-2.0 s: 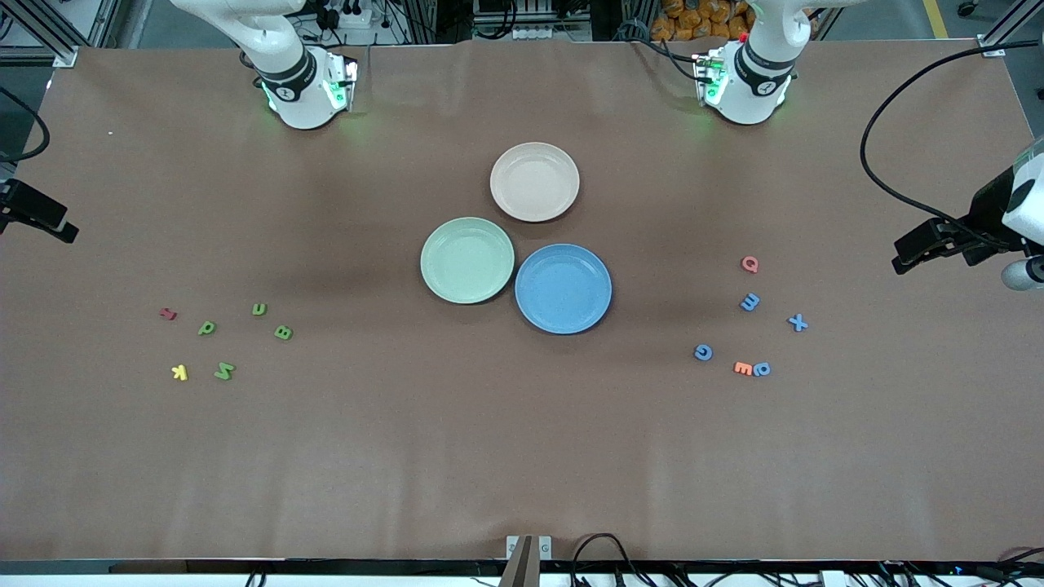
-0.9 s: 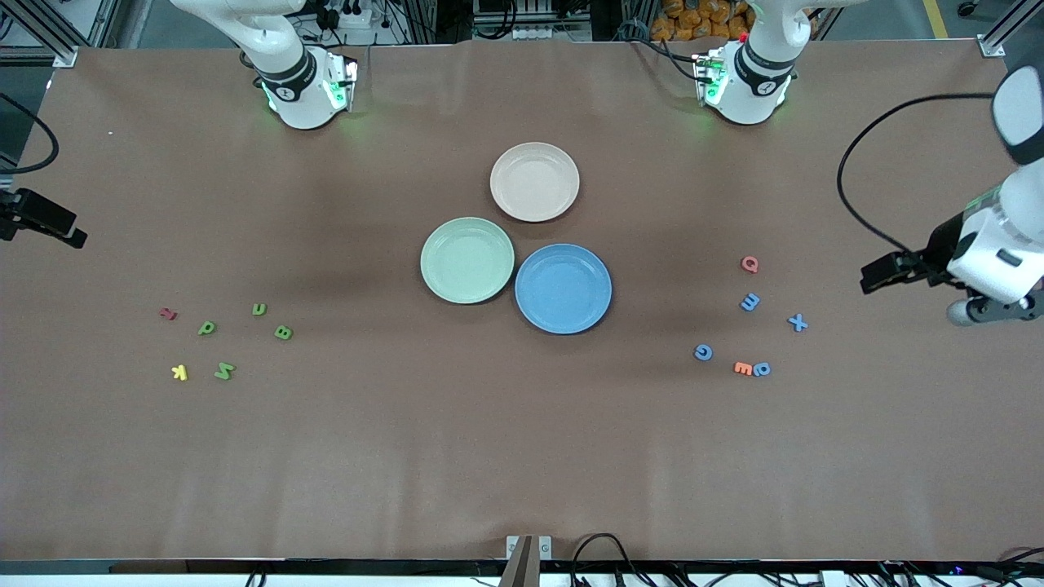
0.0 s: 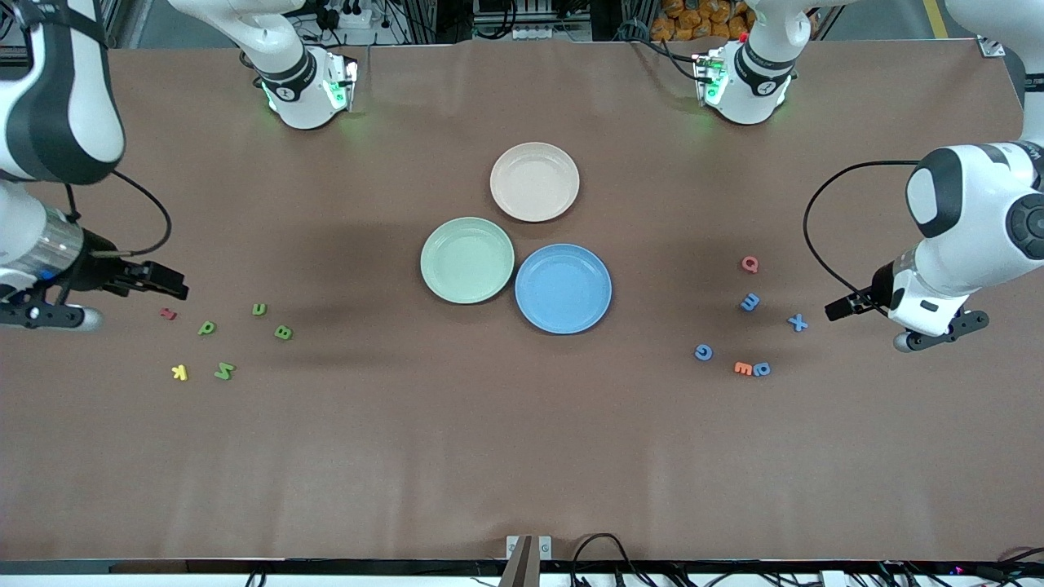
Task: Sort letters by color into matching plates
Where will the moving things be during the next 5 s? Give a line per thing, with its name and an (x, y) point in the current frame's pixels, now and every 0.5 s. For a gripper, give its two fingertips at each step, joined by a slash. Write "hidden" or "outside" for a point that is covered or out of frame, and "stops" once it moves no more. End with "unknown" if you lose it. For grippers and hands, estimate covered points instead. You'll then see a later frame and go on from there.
robot's left gripper: (831, 317)/(875, 301) (819, 324)/(854, 298) (817, 330)/(848, 303) (814, 331)/(844, 307) (811, 337)/(840, 314) (807, 339)/(836, 316) (804, 340)/(832, 316) (799, 336)/(825, 313) (798, 337)/(822, 316) (791, 336)/(813, 318) (792, 335)/(801, 327)
robot's right gripper: (130, 291)/(184, 293) (187, 310)/(232, 315) (229, 320)/(271, 329) (246, 332)/(282, 346) (251, 334)/(286, 349) (253, 332)/(288, 348) (258, 328)/(292, 344) (263, 321)/(296, 336) (267, 320)/(300, 335) (274, 322)/(300, 333) (278, 325)/(297, 333)

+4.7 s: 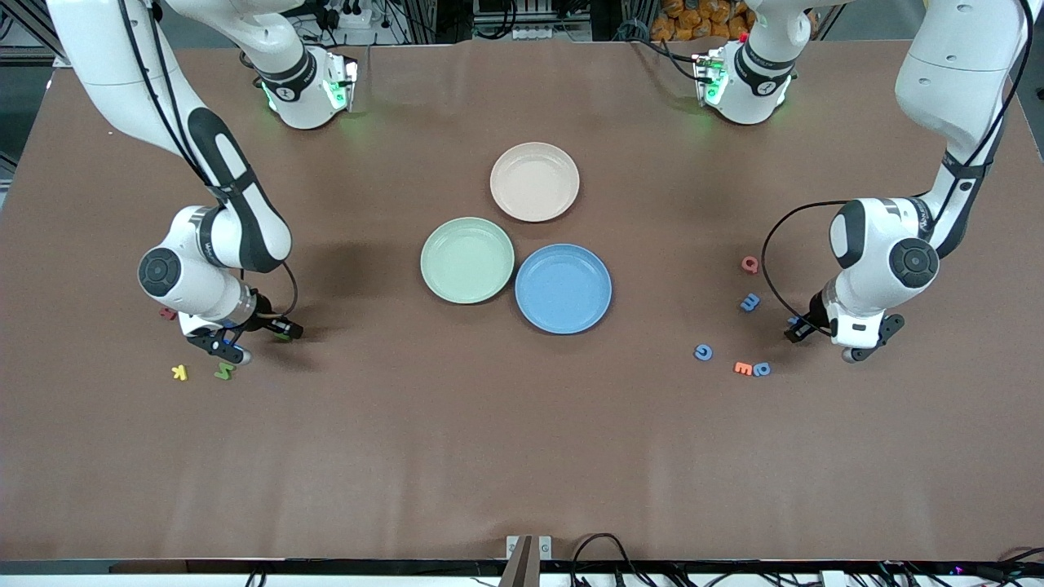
green letter B: (284, 333) (284, 333) (292, 333) (304, 331) (368, 309) (421, 282) (437, 270) stops
blue letter X: (796, 323) (793, 324) (786, 328) (778, 331) (742, 331) (712, 327) (670, 317) hidden hidden hidden hidden
robot's left gripper: (790, 336)/(807, 321) (792, 335)/(801, 327) (789, 339)/(798, 332) (777, 344)/(786, 337) (742, 344)/(752, 337) (709, 340)/(719, 333) (667, 331)/(677, 325) (634, 314)/(645, 308) (603, 299)/(613, 292) (576, 296)/(586, 289) (578, 305)/(594, 293)
robot's right gripper: (276, 323)/(299, 333) (280, 326)/(296, 333) (282, 327)/(294, 332) (299, 324)/(311, 329) (359, 306)/(373, 310) (414, 274)/(428, 278) (437, 258)/(451, 261) (436, 254)/(456, 260) (418, 257)/(456, 268) (357, 290)/(397, 298) (303, 307)/(345, 312)

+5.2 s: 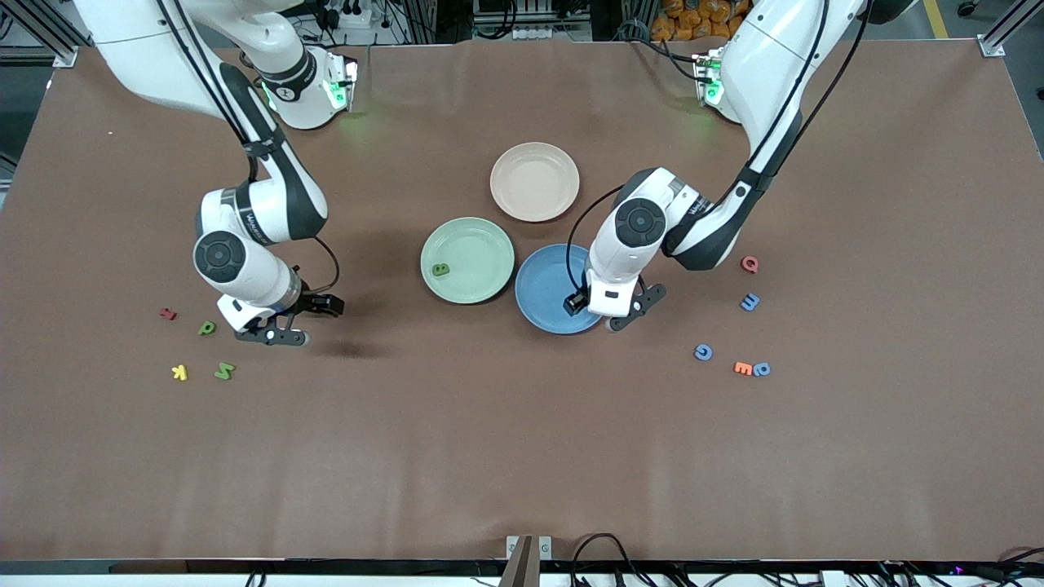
green letter U: hidden hidden (259, 308) (259, 308) (259, 308) (259, 308) (259, 308) (259, 308) (261, 308) (269, 307) (310, 299)
robot's left gripper: (574, 310)/(598, 292) (595, 331)/(628, 307) (640, 352)/(676, 332) (691, 362)/(730, 346) (702, 361)/(739, 345) (692, 361)/(728, 345) (689, 352)/(723, 337) (688, 351)/(720, 337) (688, 353)/(721, 339) stops
robot's right gripper: (292, 309)/(334, 312) (245, 318)/(289, 314) (222, 302)/(266, 298) (234, 296)/(276, 291) (240, 304)/(281, 300) (242, 306)/(282, 302) (250, 306)/(278, 303) (254, 308)/(272, 306) (257, 308)/(268, 307) (258, 309)/(270, 308) (305, 299)/(317, 300)

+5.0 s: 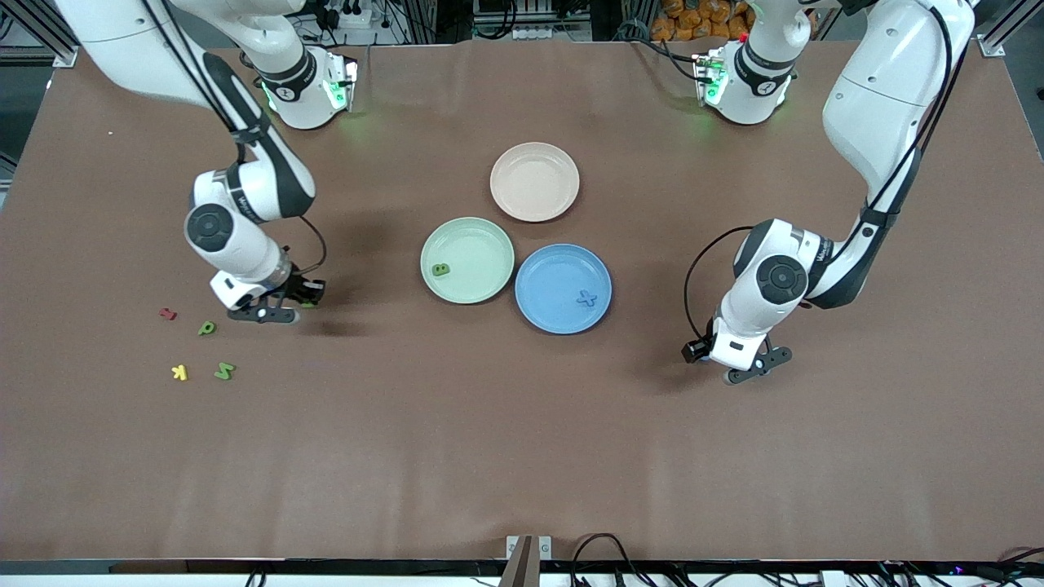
green letter U: (307, 300) (372, 279) (425, 261) (453, 257) (457, 264) stops
robot's left gripper: (692, 359)/(720, 346) (695, 361)/(717, 351) (699, 361)/(713, 355) (696, 366)/(710, 359) (671, 362)/(685, 355) (643, 351)/(656, 343) (607, 335)/(621, 327) (584, 319)/(598, 312) (566, 306)/(580, 298) (560, 313)/(588, 294) (575, 330)/(607, 306)
robot's right gripper: (302, 300)/(313, 301) (360, 281)/(371, 281) (423, 256)/(434, 257) (446, 256)/(458, 258) (429, 253)/(468, 258) (371, 281)/(412, 286) (292, 305)/(333, 311) (217, 307)/(258, 315) (171, 302)/(211, 310) (174, 314)/(213, 322) (182, 324)/(220, 332)

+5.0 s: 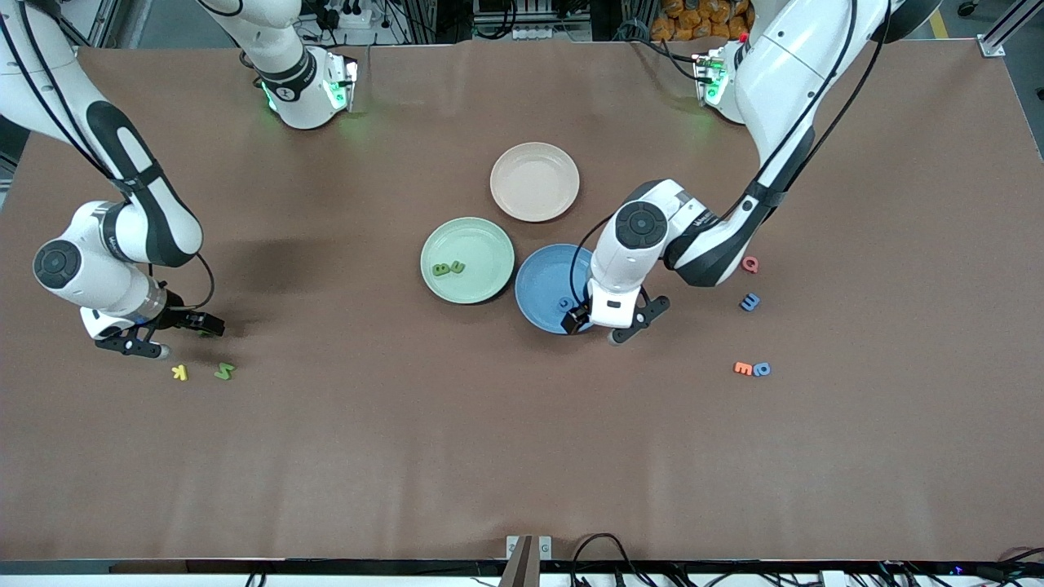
green letter P: (207, 328) hidden hidden hidden hidden (206, 331) (208, 331) (224, 332) (295, 330) (383, 294) (436, 272)
robot's left gripper: (573, 329)/(606, 305) (615, 354)/(650, 332) (654, 368)/(693, 351) (677, 366)/(719, 356) (745, 378)/(786, 367) (777, 375)/(816, 360) (772, 383)/(799, 354) (770, 393)/(788, 358) (783, 401)/(792, 362) (776, 404)/(779, 362) (767, 399)/(767, 360)
robot's right gripper: (181, 324)/(220, 331) (188, 328)/(225, 334) (195, 332)/(214, 336) (195, 330)/(214, 334) (197, 327)/(215, 330) (202, 328)/(213, 330) (202, 328)/(213, 330) (216, 329)/(227, 331) (295, 331)/(307, 333) (375, 294)/(388, 294) (425, 267)/(437, 267)

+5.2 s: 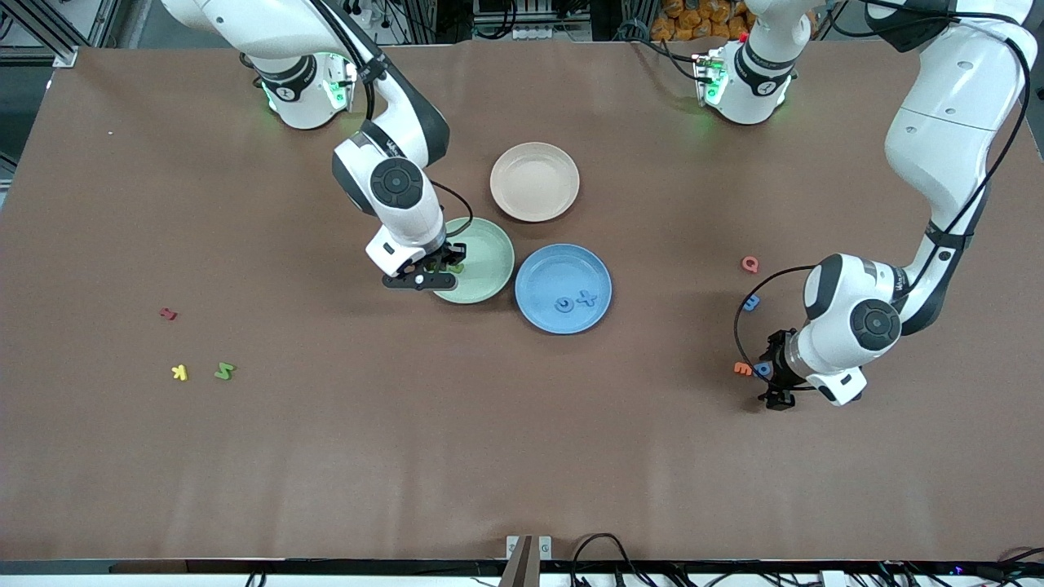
robot's left gripper: (765, 399)/(764, 361) (759, 392)/(759, 378) (760, 390)/(760, 377) (771, 391)/(772, 378) (745, 381)/(748, 369) (716, 367)/(720, 354) (681, 353)/(685, 340) (628, 330)/(633, 318) (592, 306)/(598, 295) (579, 296)/(585, 285) (568, 298)/(578, 275)
robot's right gripper: (430, 266)/(443, 266) (428, 270)/(446, 270) (414, 269)/(458, 269) (386, 287)/(430, 288) (321, 322)/(367, 322) (253, 341)/(299, 340) (213, 352)/(259, 354) (187, 365)/(232, 369) (178, 378)/(222, 383) (187, 380)/(229, 386) (194, 377)/(234, 383)

